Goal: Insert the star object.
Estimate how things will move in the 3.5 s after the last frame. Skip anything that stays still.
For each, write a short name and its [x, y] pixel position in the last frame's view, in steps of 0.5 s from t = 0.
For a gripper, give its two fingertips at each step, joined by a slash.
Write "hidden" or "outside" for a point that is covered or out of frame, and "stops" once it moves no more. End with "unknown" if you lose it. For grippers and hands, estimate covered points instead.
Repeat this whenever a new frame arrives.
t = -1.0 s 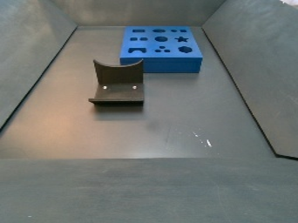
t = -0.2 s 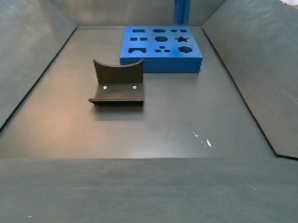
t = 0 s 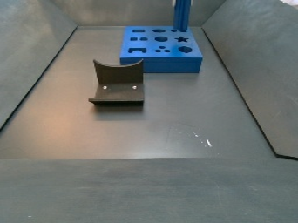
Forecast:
blue star peg: [182, 12] [182, 22] [185, 23] [184, 23] [183, 23] [183, 27] [183, 32] [183, 35]
robot gripper: [174, 7]/[192, 6] [174, 19]/[191, 18] [177, 19]/[195, 19] [176, 18]/[193, 20] [174, 17]/[191, 20] [174, 22]/[191, 25] [174, 27]/[191, 29] [174, 30]/[191, 33]

